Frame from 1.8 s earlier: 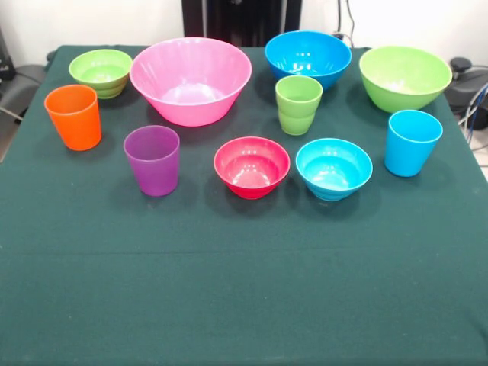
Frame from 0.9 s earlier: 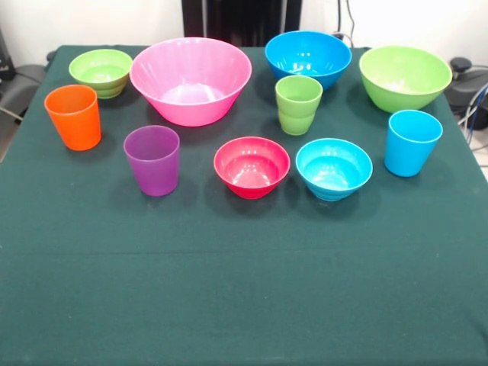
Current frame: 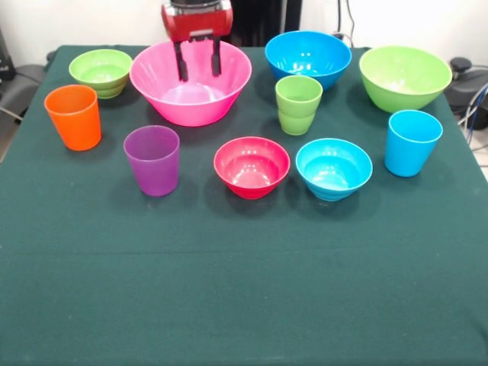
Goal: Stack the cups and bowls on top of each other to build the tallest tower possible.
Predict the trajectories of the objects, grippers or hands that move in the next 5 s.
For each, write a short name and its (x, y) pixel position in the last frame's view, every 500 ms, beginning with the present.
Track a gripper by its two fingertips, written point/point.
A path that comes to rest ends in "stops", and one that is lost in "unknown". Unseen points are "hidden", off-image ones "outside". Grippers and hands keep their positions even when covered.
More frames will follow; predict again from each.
large pink bowl: (191, 81) (191, 81) (191, 81) (193, 83) (194, 84) (194, 84) (196, 86) (200, 89) stops
gripper: (216, 75)/(192, 79) (214, 93)/(191, 96) (212, 99)/(188, 99) (230, 95)/(205, 90) (214, 88)/(187, 79) (199, 97)/(173, 89) (223, 105)/(200, 96) (241, 99)/(218, 90) (258, 91)/(235, 81) (275, 86)/(252, 76) (238, 92)/(215, 81)

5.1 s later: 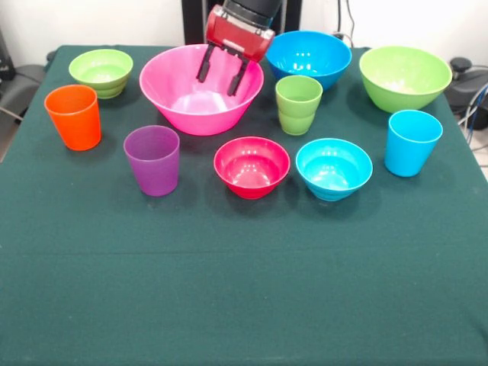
gripper: (228, 94)/(206, 84) (234, 97)/(212, 87) (253, 75)/(231, 65) (273, 36)/(250, 26) (267, 70)/(244, 59) (251, 94)/(229, 82) (250, 86)/(229, 73) (250, 65)/(229, 51) (266, 85)/(244, 74) (311, 79)/(287, 71) (319, 88)/(295, 81)

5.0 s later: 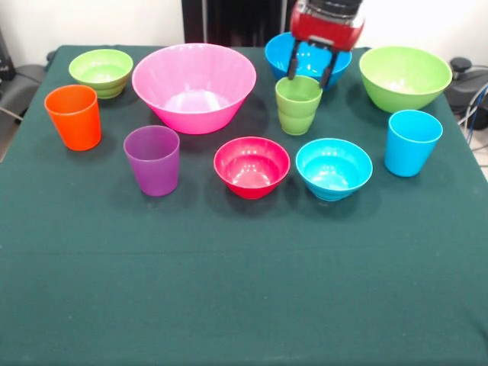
green cup: (298, 104) (263, 113) (259, 109) (262, 104) stops
gripper: (323, 86)/(299, 79) (278, 114)/(254, 108) (272, 134)/(249, 129) (280, 134)/(257, 130) (283, 133)/(260, 129) (292, 108)/(267, 104) (302, 99)/(275, 95) (334, 86)/(307, 84) (358, 32)/(330, 30) outside outside

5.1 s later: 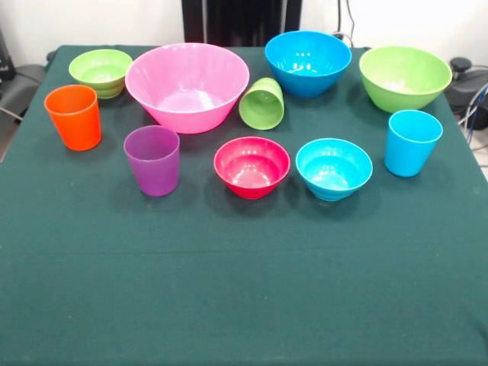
gripper: outside (307, 29)/(284, 19) (310, 35)/(290, 24) (312, 43)/(291, 31) (336, 49)/(313, 38) (375, 43)/(349, 33) (396, 59)/(368, 52) (388, 87)/(361, 80) (372, 89)/(346, 82) (351, 88)/(326, 82) (353, 70)/(327, 64)

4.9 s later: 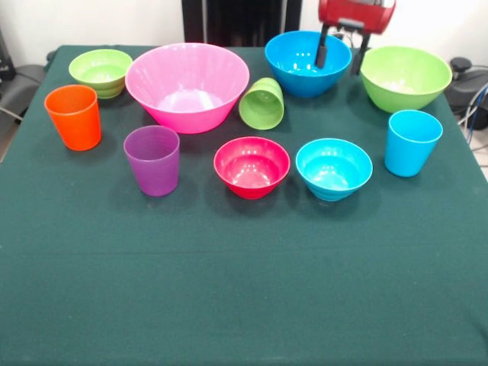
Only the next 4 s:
large pink bowl: (187, 88) (187, 88) (187, 88) (187, 88) (187, 88) (187, 88) (187, 88) (187, 88) (177, 87)
gripper: (349, 81)/(323, 74) (382, 32)/(354, 27) (402, 7)/(375, 3) (376, 0)/outside (350, 15)/(325, 9) (322, 47)/(299, 41) (306, 62)/(284, 54) (295, 80)/(272, 72) (267, 84)/(244, 77)

